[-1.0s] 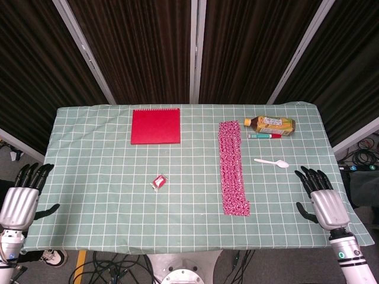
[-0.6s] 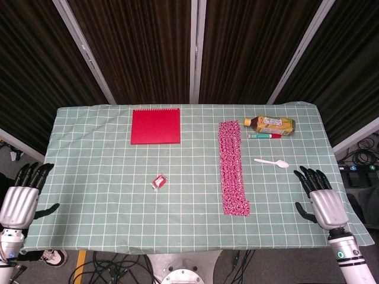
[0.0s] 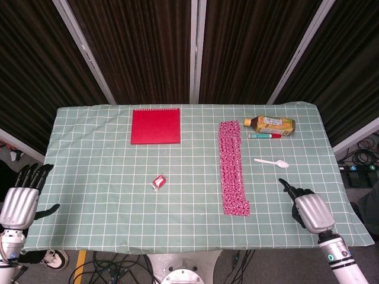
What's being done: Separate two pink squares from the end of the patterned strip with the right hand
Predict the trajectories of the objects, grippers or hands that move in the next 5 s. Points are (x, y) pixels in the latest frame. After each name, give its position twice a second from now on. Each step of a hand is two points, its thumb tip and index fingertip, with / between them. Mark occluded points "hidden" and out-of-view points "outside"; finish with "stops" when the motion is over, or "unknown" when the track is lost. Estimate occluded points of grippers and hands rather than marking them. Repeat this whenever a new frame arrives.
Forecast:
pink patterned card: (239, 208) (239, 208) (239, 208) (239, 208) (246, 207) (256, 207) (268, 207) (275, 209) stops
left robot hand: (59, 205)/(53, 165) (57, 206)/(51, 166) (54, 206)/(47, 167) (51, 206)/(42, 167) (51, 206)/(43, 167) (52, 206)/(44, 167) (53, 206)/(46, 167) (52, 206)/(44, 167) (48, 206)/(40, 166) (46, 206)/(37, 166) (46, 206)/(37, 166)
right robot hand: (294, 212)/(279, 179) (274, 227)/(256, 201) (266, 233)/(249, 211) (258, 230)/(243, 209) (264, 229)/(250, 208) (274, 230)/(260, 208) (285, 231)/(272, 209) (284, 229)/(272, 208) (263, 226)/(247, 204) (255, 226)/(240, 205) (250, 230)/(234, 209)

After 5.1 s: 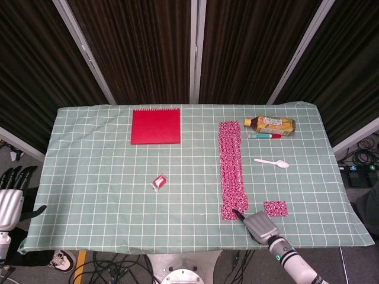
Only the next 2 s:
pink patterned card: (233, 212) (219, 214) (208, 209) (203, 208) (203, 208)
left robot hand: (46, 206)/(37, 166) (41, 205)/(31, 166) (37, 205)/(26, 166) (35, 205)/(23, 166) (40, 205)/(29, 166)
right robot hand: (249, 231)/(233, 210) (235, 231)/(219, 211) (226, 227)/(208, 207) (219, 222)/(201, 202) (248, 206)/(229, 179)

